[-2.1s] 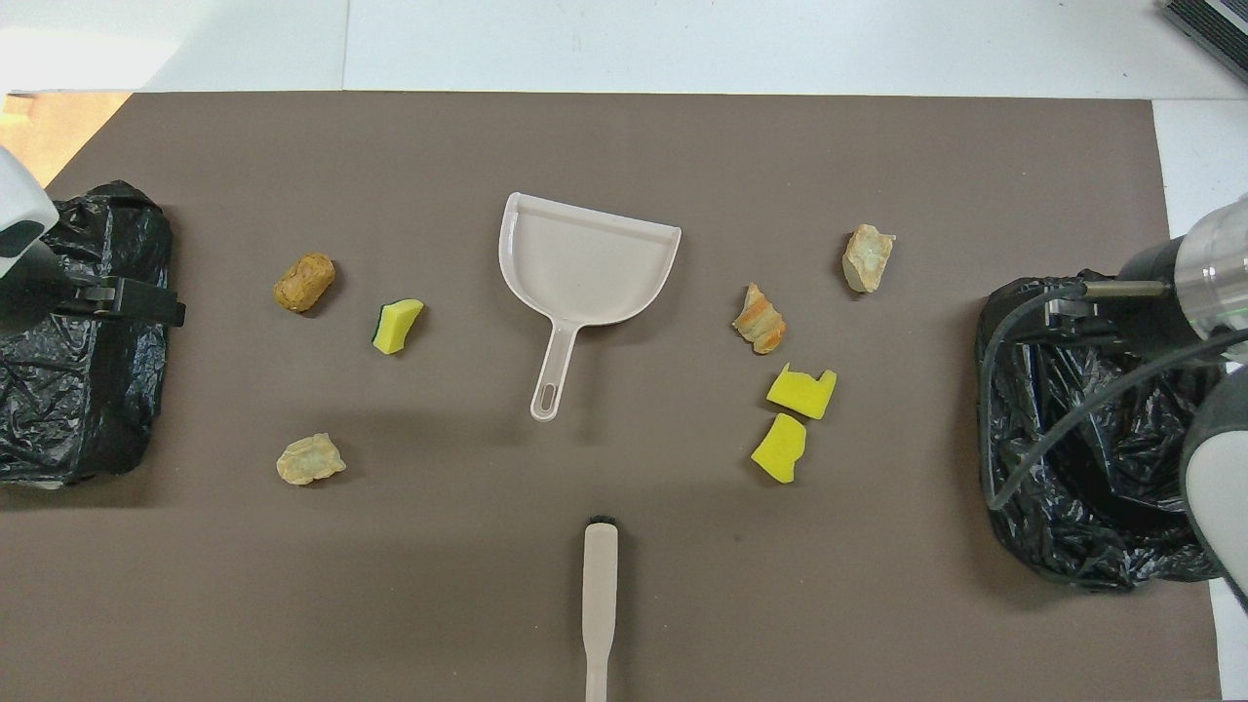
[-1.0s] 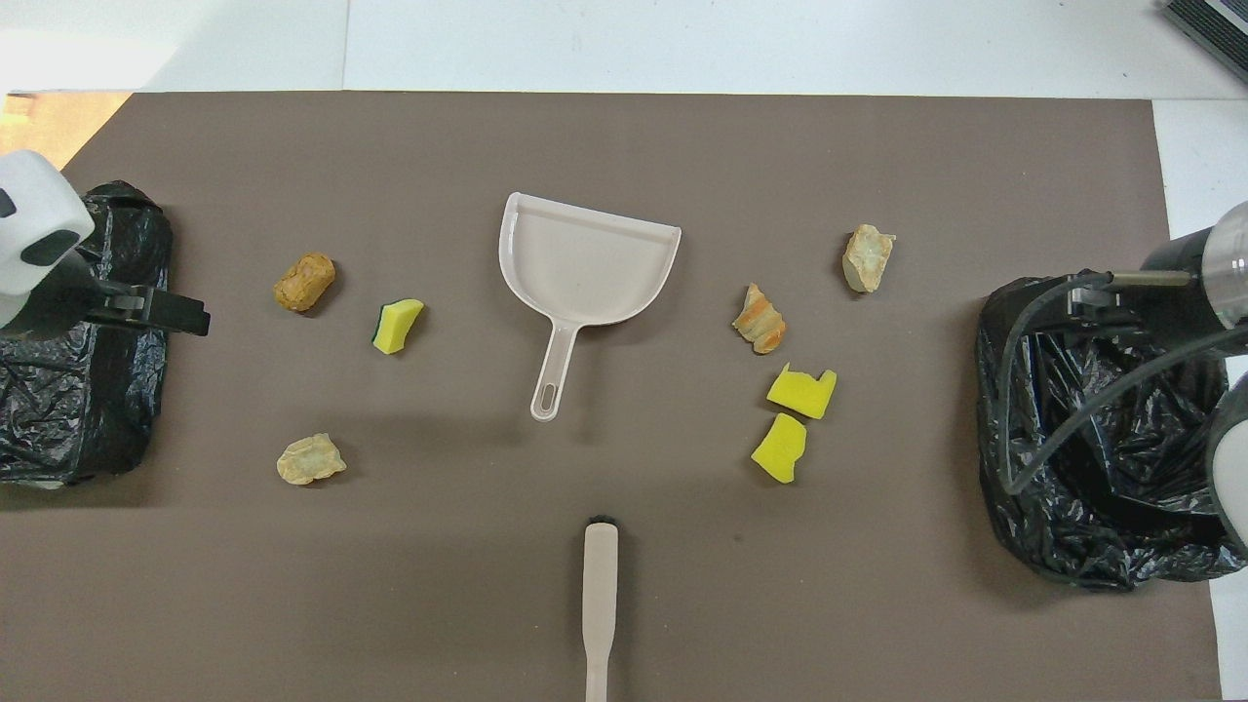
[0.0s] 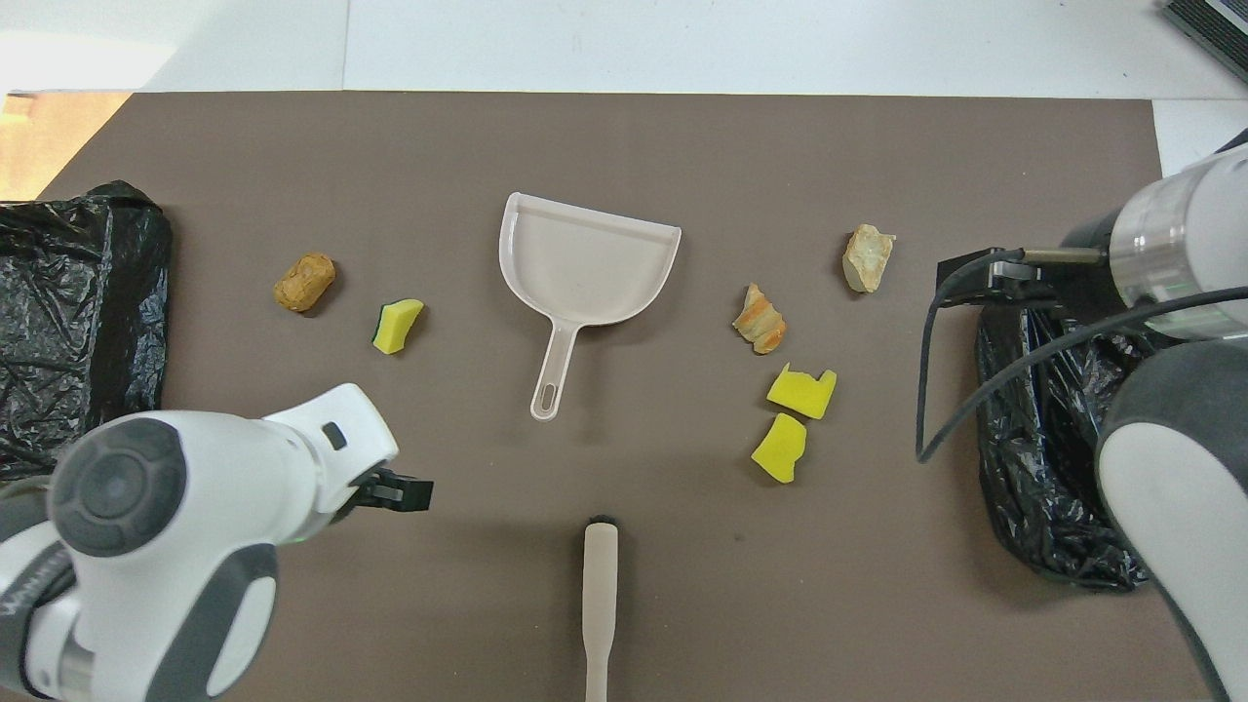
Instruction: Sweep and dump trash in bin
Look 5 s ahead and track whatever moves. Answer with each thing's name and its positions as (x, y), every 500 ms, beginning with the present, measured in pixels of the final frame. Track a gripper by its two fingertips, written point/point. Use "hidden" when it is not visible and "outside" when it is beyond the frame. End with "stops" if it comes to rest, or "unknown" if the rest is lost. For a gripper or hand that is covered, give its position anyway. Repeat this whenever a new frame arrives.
beige dustpan: (585, 283) (585, 283) (585, 283) (585, 283) (585, 283) (585, 283) (590, 277) (597, 265) (619, 259) (666, 270) (709, 283)
beige hand brush: (599, 632) (599, 632) (599, 632) (599, 632) (593, 632) (549, 625) (455, 561) (362, 482) (275, 388) (242, 342) (238, 323)
robot's left gripper: (409, 484)/(328, 469) (565, 584)/(488, 570) (637, 683)/(561, 667) (634, 699)/(568, 685) (605, 700)/(584, 698) (562, 668)/(541, 669) (481, 615)/(459, 618) (371, 531)/(348, 532) (257, 409)/(234, 407) (194, 355)/(173, 351) (242, 372)/(222, 369)
robot's right gripper: (1051, 305)/(945, 295) (942, 315)/(842, 307) (776, 314)/(692, 298) (692, 313)/(619, 291) (623, 330)/(551, 311) (594, 360)/(524, 346) (582, 351)/(551, 345) (598, 326)/(574, 323) (698, 322)/(677, 337) (772, 295)/(766, 319) (782, 263)/(783, 287)

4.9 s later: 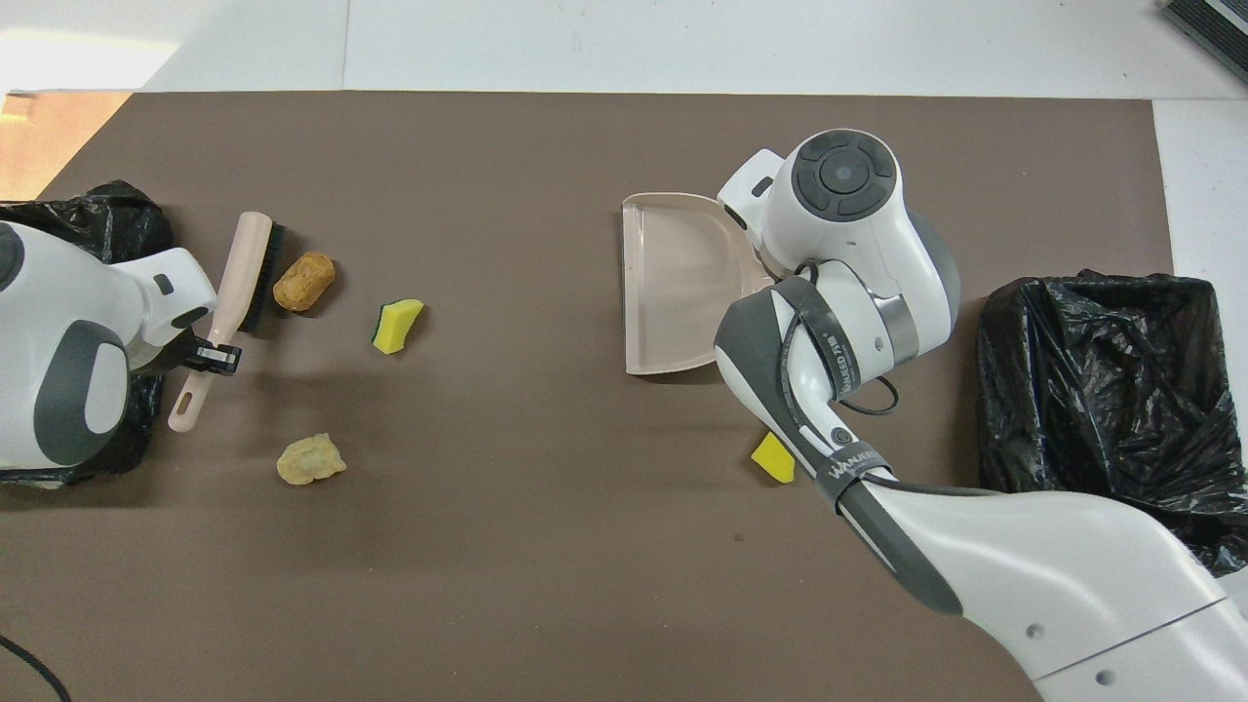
beige dustpan: (710, 283) (701, 286) (693, 299) (686, 320) (677, 330) (673, 331) (671, 331) (670, 331) (675, 327) (681, 323) (690, 320)
beige hand brush: (226, 320) (329, 356) (376, 394) (325, 419) (261, 490) (252, 539) (382, 455) (476, 408) (560, 404) (624, 397) (559, 382)
brown nugget: (304, 281) (377, 299) (448, 321) (466, 331) (470, 333) (470, 333) (470, 333) (501, 319) (571, 290) (633, 265) (645, 261)
yellow-green sponge piece: (398, 326) (423, 336) (471, 354) (495, 363) (501, 365) (501, 365) (501, 365) (543, 345) (618, 315) (684, 290) (692, 285)
tan bread piece: (310, 460) (310, 460) hidden hidden (310, 460) (310, 460) (401, 406) (501, 365) (591, 356) (669, 348) (677, 343)
robot's left gripper: (231, 368)/(211, 364) (348, 403)/(328, 402) (458, 446)/(437, 446) (369, 453)/(347, 461) (312, 509)/(293, 526) (342, 562)/(324, 577) (429, 481)/(411, 494) (496, 443)/(477, 449) (584, 454)/(565, 456) (644, 442)/(625, 442) (584, 425)/(563, 428)
robot's right gripper: (782, 264)/(783, 288) (771, 259)/(775, 283) (757, 276)/(761, 299) (754, 299)/(757, 322) (751, 309)/(752, 332) (744, 313)/(746, 336) (744, 313)/(745, 336) (743, 312)/(744, 335) (745, 312)/(746, 335) (760, 307)/(761, 330) (767, 304)/(768, 327)

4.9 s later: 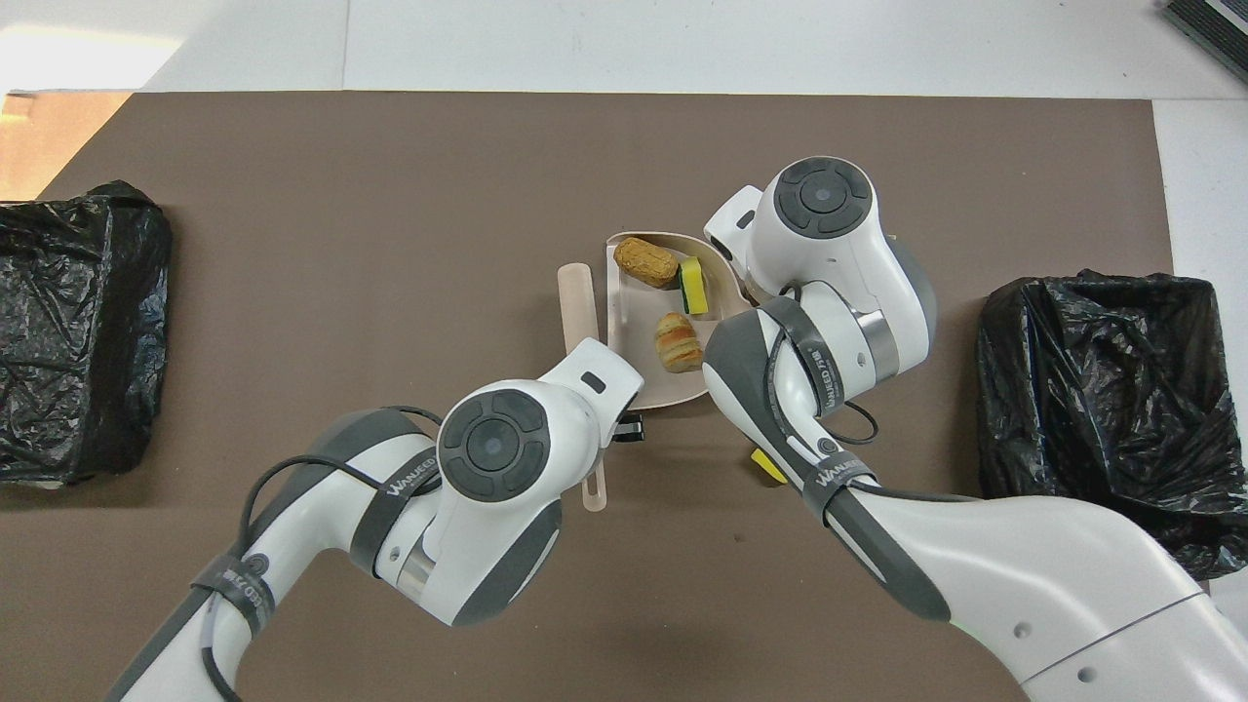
beige dustpan: (690, 320) (690, 320) (687, 318) (685, 311) (686, 299) (774, 281) (1031, 381) (1168, 434) (1202, 446) (1196, 455) (1207, 464)
beige hand brush: (585, 384) (487, 377) (370, 371) (370, 393) (398, 448) (520, 540) (540, 565) (546, 573) stops
brown nugget: (645, 261) (645, 261) (642, 256) (638, 248) (642, 234) (729, 209) (977, 311) (1106, 366) (1144, 376) (1116, 386) (1086, 394)
yellow-green sponge piece: (692, 285) (692, 285) (689, 281) (687, 274) (690, 264) (784, 244) (1036, 344) (1172, 392) (1209, 406) (1175, 422) (1125, 441)
tan bread piece: (677, 343) (677, 343) (675, 340) (673, 332) (674, 325) (760, 308) (1013, 411) (1152, 462) (1173, 470) (1091, 471) (1055, 472)
robot's left gripper: (601, 428)/(580, 430) (520, 423)/(499, 427) (389, 423)/(365, 427) (387, 442)/(363, 445) (444, 532)/(420, 533) (558, 613)/(537, 615) (565, 614)/(532, 617) (522, 493)/(444, 514) (418, 390)/(338, 401) (277, 342)/(191, 345) (195, 325)/(94, 319)
robot's right gripper: (767, 304)/(768, 327) (767, 304)/(767, 327) (763, 302)/(763, 324) (761, 295)/(762, 318) (790, 283)/(789, 309) (953, 294)/(953, 323) (1149, 378)/(1153, 407) outside outside outside outside

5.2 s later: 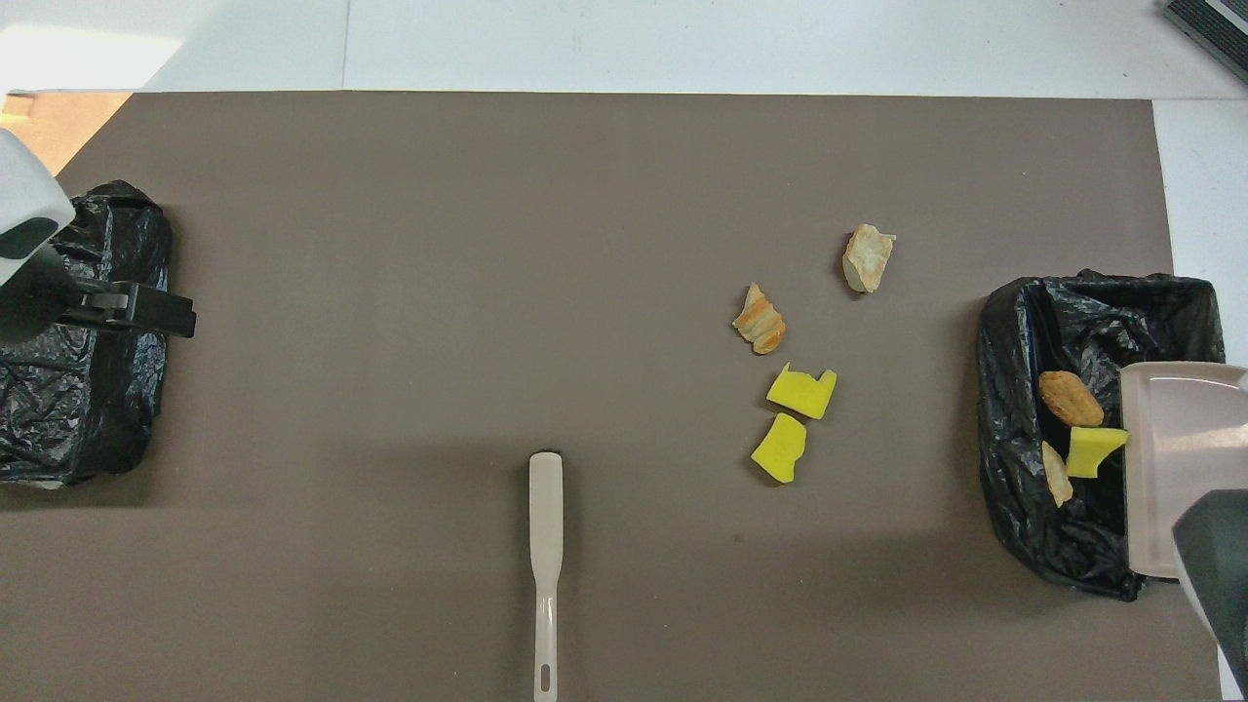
beige dustpan: (1219, 468) (1213, 458) (1174, 418) (1051, 332) (793, 215) (652, 236) (576, 271) (550, 298) stops
robot's left gripper: (186, 325)/(82, 318) (187, 326)/(82, 317) (161, 322)/(55, 317) stops
robot's right gripper: outside outside (1226, 399)/(1208, 429) (1029, 336)/(1001, 355) (835, 281)/(807, 287) (659, 298)/(633, 296) (576, 336)/(552, 335) (562, 355)/(538, 354) (556, 357)/(532, 355) (544, 366)/(514, 362) (517, 402)/(480, 398)

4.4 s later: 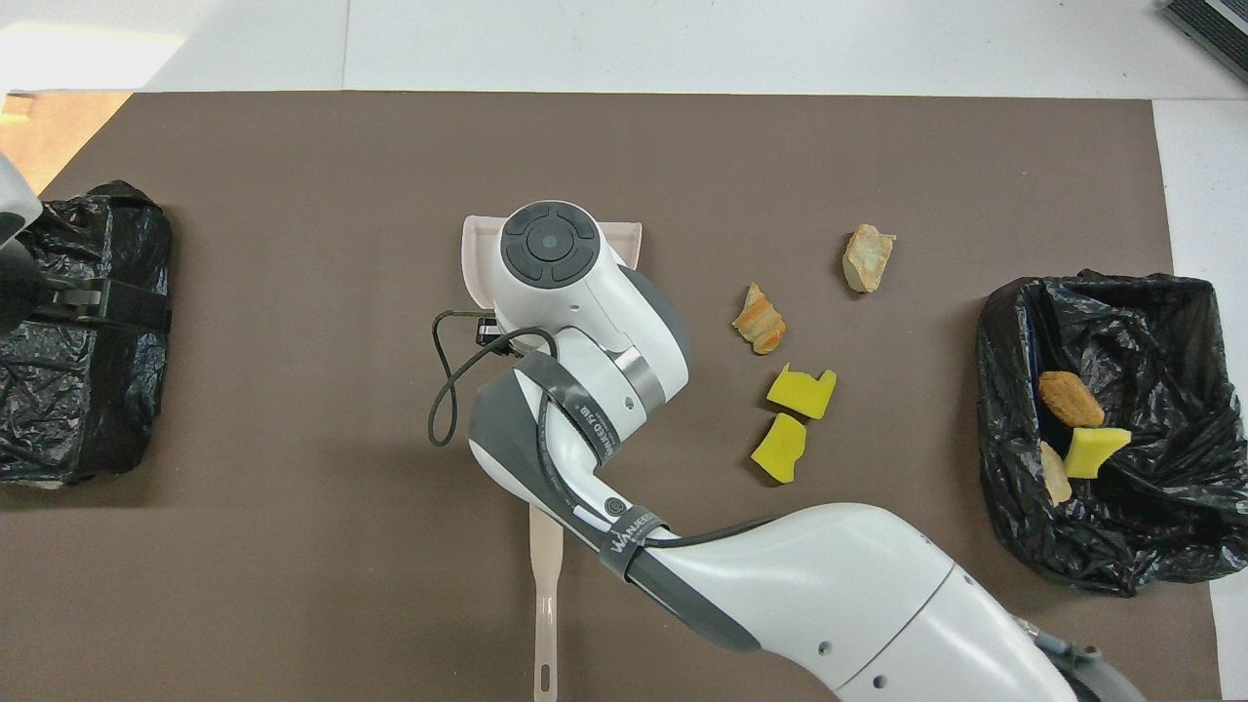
beige hand brush: (546, 573) hidden hidden (546, 573) (546, 573) (546, 573) (572, 568) (638, 551) (763, 507) (838, 428) (886, 321)
robot's left gripper: (161, 322)/(55, 317) (162, 322)/(55, 317) (160, 322)/(53, 317) (193, 295)/(88, 288) (383, 291)/(298, 269) (512, 360)/(445, 331) (538, 387)/(481, 363) (551, 384)/(490, 362) (571, 404)/(515, 388) (557, 408)/(518, 398) (541, 403)/(518, 395)
robot's right gripper: (549, 363)/(520, 360) (519, 386)/(483, 381) (556, 522)/(513, 522) (566, 620)/(525, 624) (571, 630)/(531, 634) (558, 633)/(537, 634) (571, 638)/(550, 640) (688, 607)/(665, 609) (777, 576)/(754, 573) (855, 481)/(833, 480) (934, 339)/(912, 343)

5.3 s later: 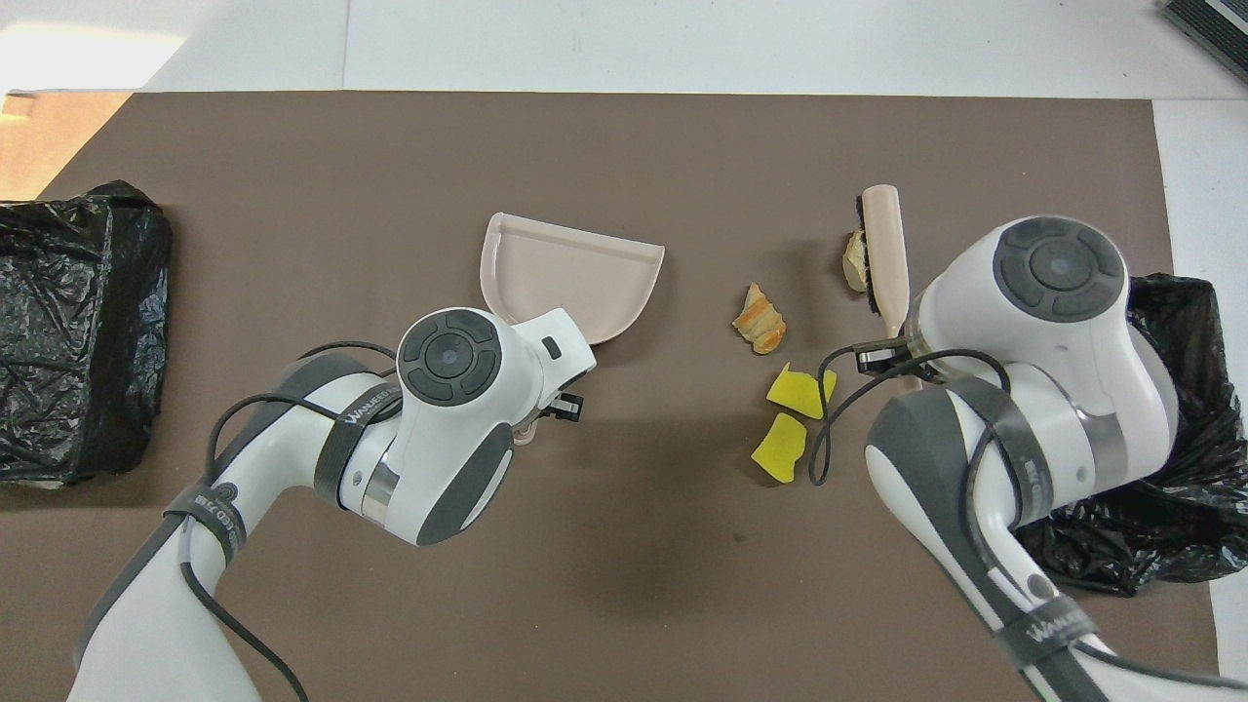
beige dustpan: (564, 306) (501, 271) (480, 307) (515, 344) (535, 357) (542, 359) (542, 359) (547, 356) (542, 363) (530, 376) (513, 391)
beige hand brush: (893, 308) (929, 293) (851, 341) (813, 365) (812, 375) (829, 375) (716, 411) (670, 433) (669, 461) (675, 484) (733, 503)
orange striped bread piece: (759, 320) (759, 320) (755, 322) (727, 340) (720, 345) (720, 345) (630, 391) (587, 402) (570, 411) (554, 426) (535, 440)
pale bread chunk: (868, 257) (868, 257) (801, 297) (769, 322) (765, 330) (766, 331) (673, 376) (628, 394) (612, 406) (599, 423) (580, 440)
notched yellow sponge piece: (801, 390) (801, 390) (801, 390) (795, 393) (796, 394) (801, 391) (689, 436) (651, 454) (645, 459) stops
robot's left gripper: (498, 380)/(476, 369) (415, 355)/(397, 338) (365, 377)/(354, 353) (407, 407)/(399, 383) (435, 405)/(428, 381) (433, 403)/(427, 379) (433, 404)/(427, 379) (442, 401)/(436, 377) (433, 396)/(429, 371) (402, 409)/(401, 384) (393, 442)/(392, 416)
robot's right gripper: (972, 295)/(951, 301) (971, 321)/(951, 328) (877, 386)/(857, 388) (824, 412)/(804, 413) (851, 433)/(829, 433) (849, 421)/(828, 423) (742, 458)/(722, 461) (683, 491)/(662, 493) (690, 518)/(669, 521) (705, 565)/(682, 563) (808, 609)/(785, 608)

